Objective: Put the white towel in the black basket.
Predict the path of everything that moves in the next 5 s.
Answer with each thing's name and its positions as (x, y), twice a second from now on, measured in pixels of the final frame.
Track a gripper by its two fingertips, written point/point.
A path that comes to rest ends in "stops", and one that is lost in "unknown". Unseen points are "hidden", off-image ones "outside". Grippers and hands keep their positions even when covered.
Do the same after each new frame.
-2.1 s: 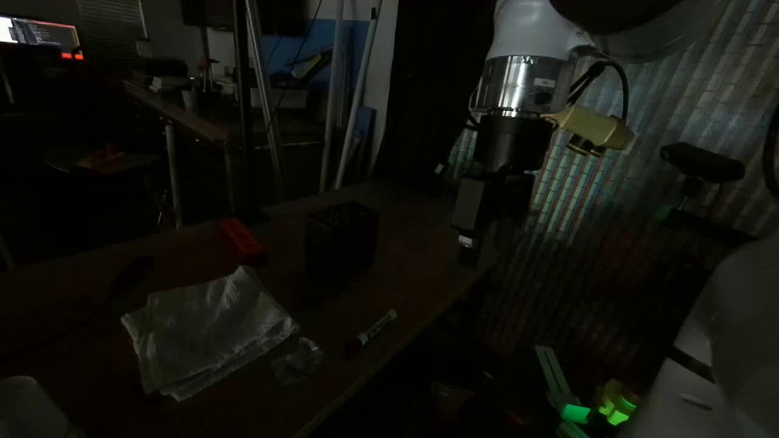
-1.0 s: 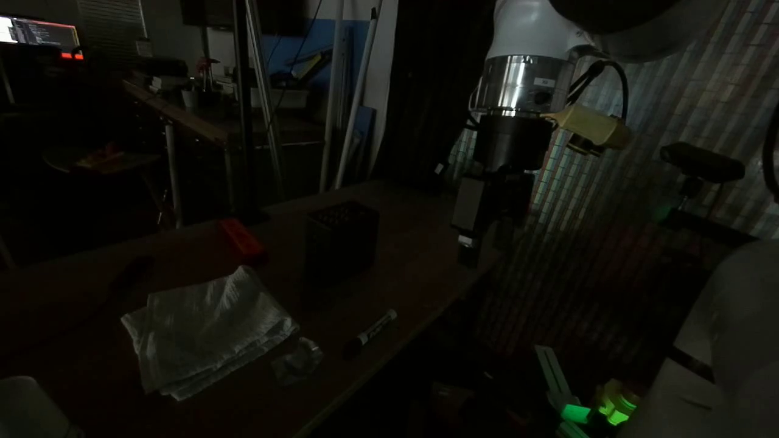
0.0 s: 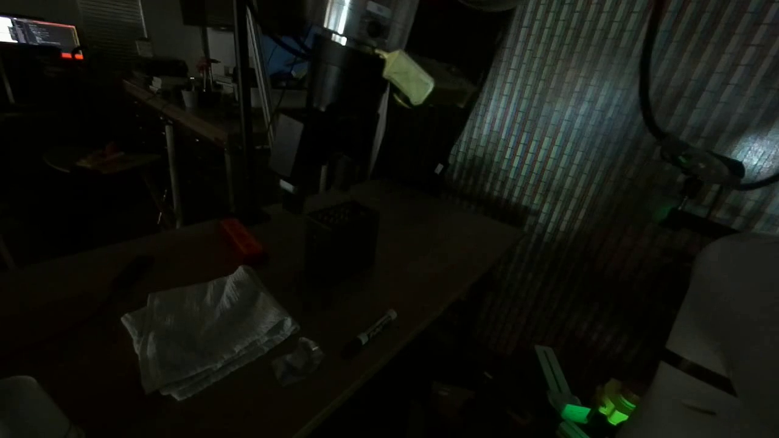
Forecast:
white towel: (207, 331) (207, 331) (207, 331) (208, 331) (209, 329) (220, 322) (239, 313) (264, 256) (302, 202) (332, 192) (340, 207)
black robot gripper: (292, 211)/(342, 190) (208, 222)/(263, 207) (172, 281)/(225, 260) (173, 327)/(220, 298) (183, 337)/(209, 317) (199, 324)/(210, 315) (221, 308)/(230, 301) (249, 242)/(257, 238) (290, 187)/(298, 184) (323, 182)/(332, 179) (333, 207)/(342, 203)

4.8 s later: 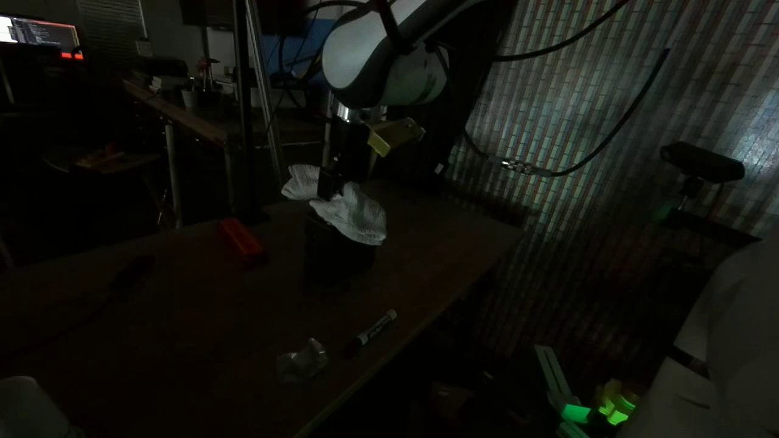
white towel: (341, 206) (339, 210) (337, 213) (334, 214) (334, 215) (335, 215) (335, 215) (335, 215) (335, 216) (338, 221) (337, 230)
black robot gripper: (333, 200)/(342, 196) (333, 218)/(342, 214) (330, 229)/(340, 225) (324, 226)/(338, 220) (323, 214)/(345, 207) (321, 202)/(351, 193) (325, 196)/(352, 188) (335, 197)/(349, 193) (339, 207)/(346, 204) (334, 227)/(342, 225) (330, 247)/(337, 245)

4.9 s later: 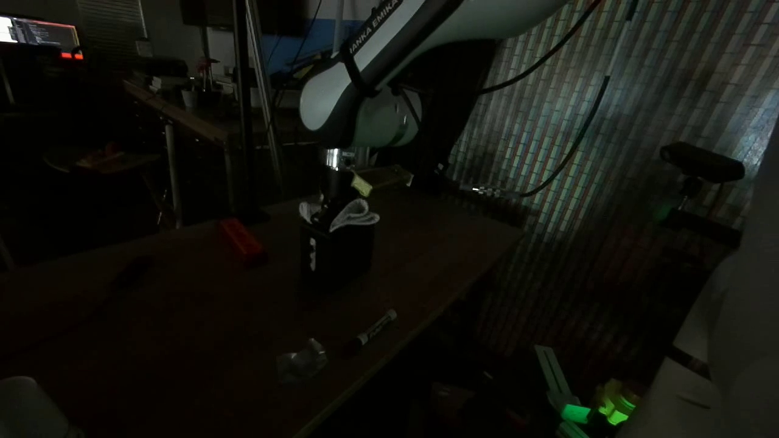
black robot gripper: (330, 247)/(337, 245) (330, 249)/(337, 247) (331, 234)/(339, 232) (339, 213)/(346, 211) (354, 211)/(361, 208) (361, 215)/(368, 212) (359, 216)/(367, 213) (358, 216)/(365, 214) (350, 213)/(357, 211) (347, 215)/(354, 213) (342, 218)/(349, 215)

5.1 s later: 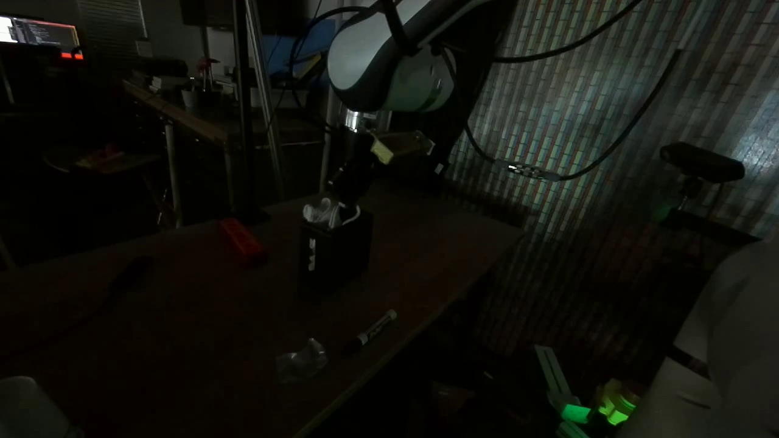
white towel: (331, 231) (330, 237) (330, 248) stops
black robot gripper: (341, 218)/(348, 215) (332, 229)/(339, 227) (331, 258)/(338, 255) (333, 250)/(341, 248) (336, 236)/(344, 233) (333, 218)/(341, 216) (325, 210)/(332, 208) (323, 214)/(331, 212) (323, 221)/(331, 219) (322, 231)/(329, 229) (324, 243)/(332, 241)

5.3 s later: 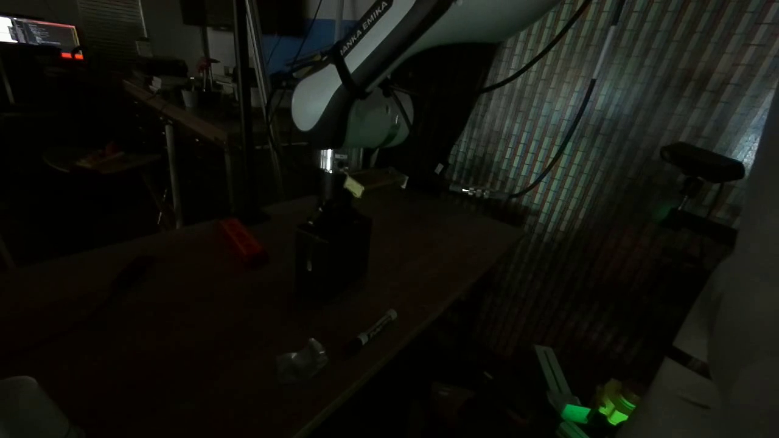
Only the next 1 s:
black robot gripper: (327, 249)/(335, 247) (329, 231)/(336, 229) (335, 199)/(342, 197)

